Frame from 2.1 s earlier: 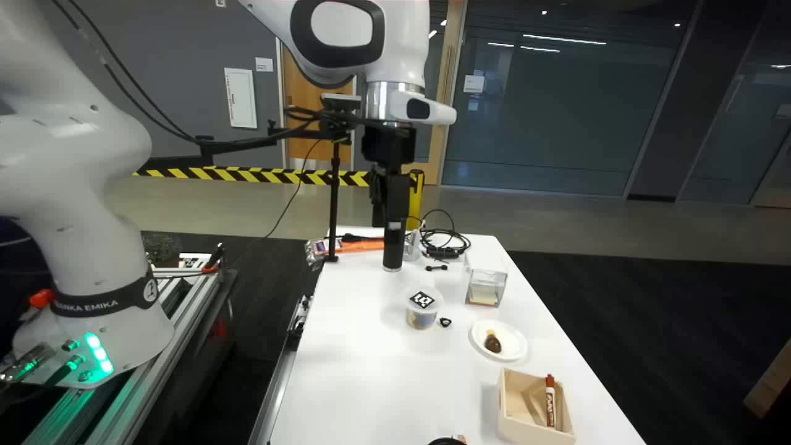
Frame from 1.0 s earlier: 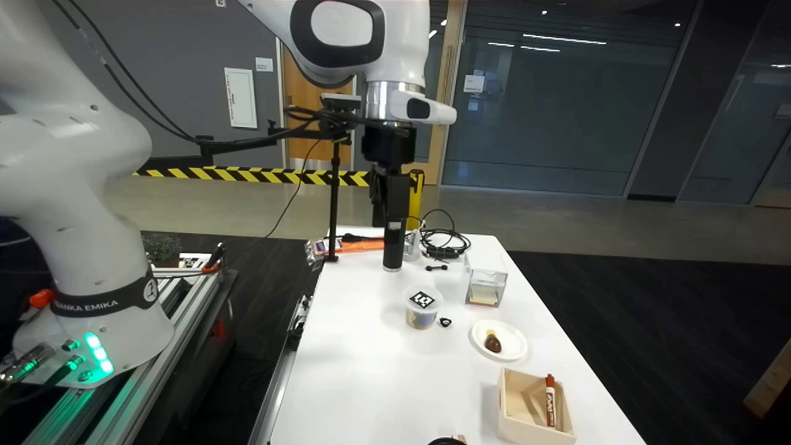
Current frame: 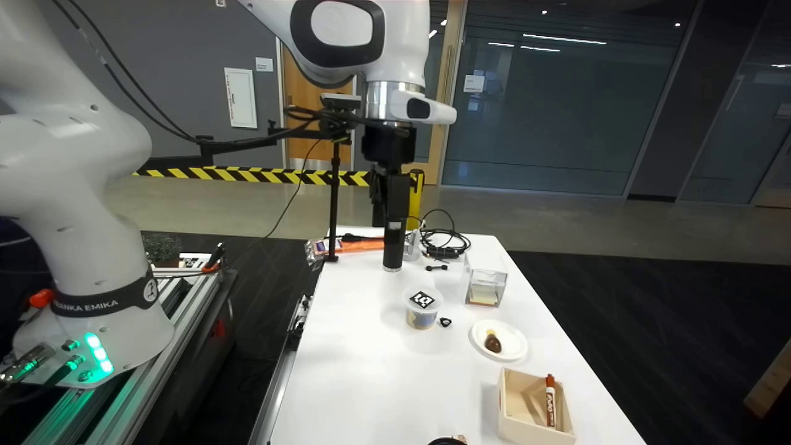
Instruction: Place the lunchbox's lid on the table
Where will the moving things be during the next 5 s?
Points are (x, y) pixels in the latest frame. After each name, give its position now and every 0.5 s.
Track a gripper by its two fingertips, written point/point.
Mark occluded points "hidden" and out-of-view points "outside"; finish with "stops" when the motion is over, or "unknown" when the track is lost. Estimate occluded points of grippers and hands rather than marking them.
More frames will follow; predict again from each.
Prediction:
gripper: (393, 244)/(381, 228) (411, 237)/(396, 223) (469, 219)/(443, 209) (488, 222)/(457, 213) (488, 240)/(455, 230) (454, 264)/(426, 252) (422, 300)/(397, 285) (418, 298)/(393, 284) (419, 297)/(395, 284) (419, 307)/(396, 293) (418, 308)/(395, 294)

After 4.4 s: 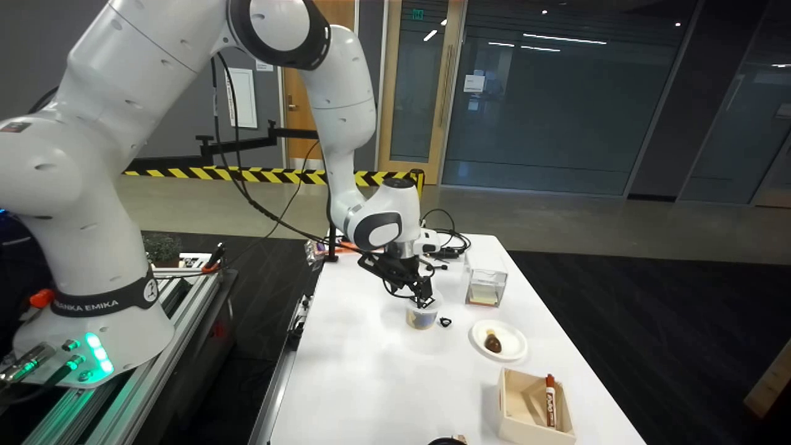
gripper: (420, 305)/(396, 292) (418, 308)/(394, 295) (425, 307)/(401, 295) (426, 306)/(402, 294) (468, 252)/(441, 245) (472, 247)/(445, 239) (458, 262)/(431, 253) (435, 280)/(408, 270) (419, 285)/(392, 276) (411, 288)/(384, 279) (414, 288)/(387, 279)

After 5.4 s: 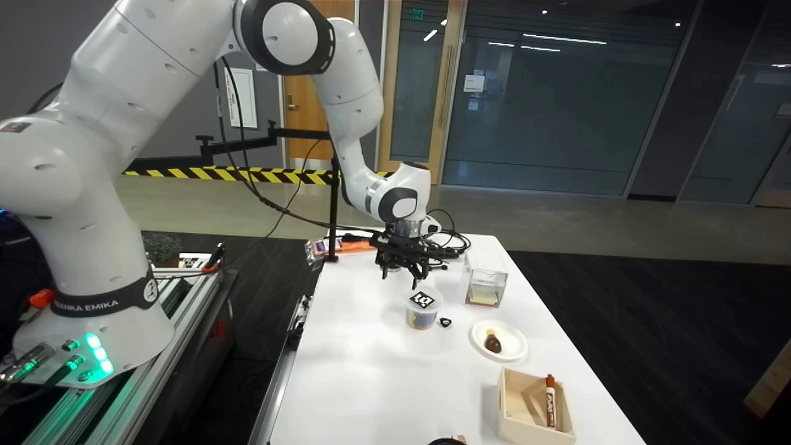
gripper: (414, 288)/(387, 279) (417, 285)/(389, 277) (415, 293)/(388, 285) (410, 297)/(396, 293) (414, 297)/(394, 291) (432, 291)/(404, 284) (436, 288)/(407, 281) (427, 288)/(403, 282) (418, 289)/(394, 282) (408, 289)/(398, 286) (416, 289)/(395, 283)

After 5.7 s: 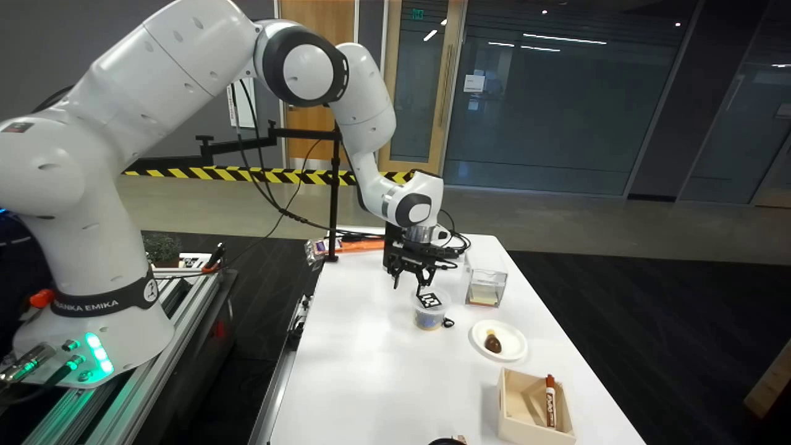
clear lid with black-and-white tag: (429, 300) (423, 296) (424, 293) (430, 287) (441, 278) (451, 270) (454, 285) (453, 313) (450, 335) (443, 346) (438, 354)
gripper: (419, 295)/(398, 288) (410, 292)/(403, 290) (406, 288)/(404, 288) (414, 286)/(413, 285) (422, 281)/(420, 281) (439, 261)/(437, 260) (438, 276)/(436, 275) (446, 309)/(444, 308) (435, 320)/(433, 319) (426, 337)/(423, 335) (446, 322)/(429, 313)

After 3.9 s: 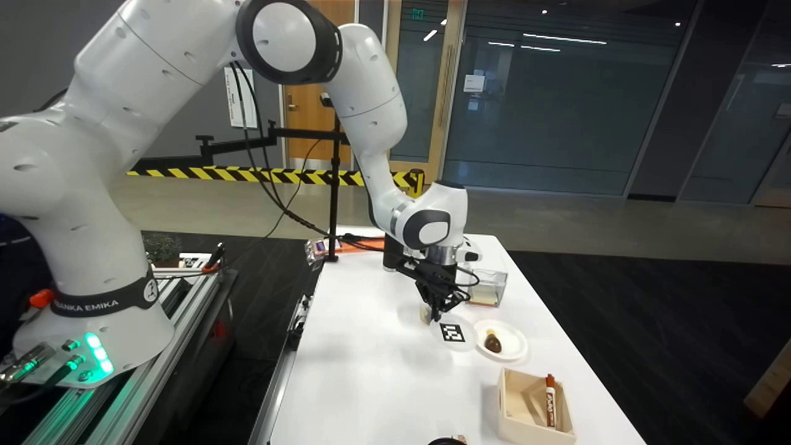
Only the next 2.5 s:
clear lid with black-and-white tag: (452, 333) (445, 343) (438, 354) stops
gripper: (438, 320)/(436, 319) (427, 331)/(426, 330) (439, 334)/(425, 326) (448, 296)/(424, 278) (471, 300)/(449, 274) (522, 281)/(488, 257)

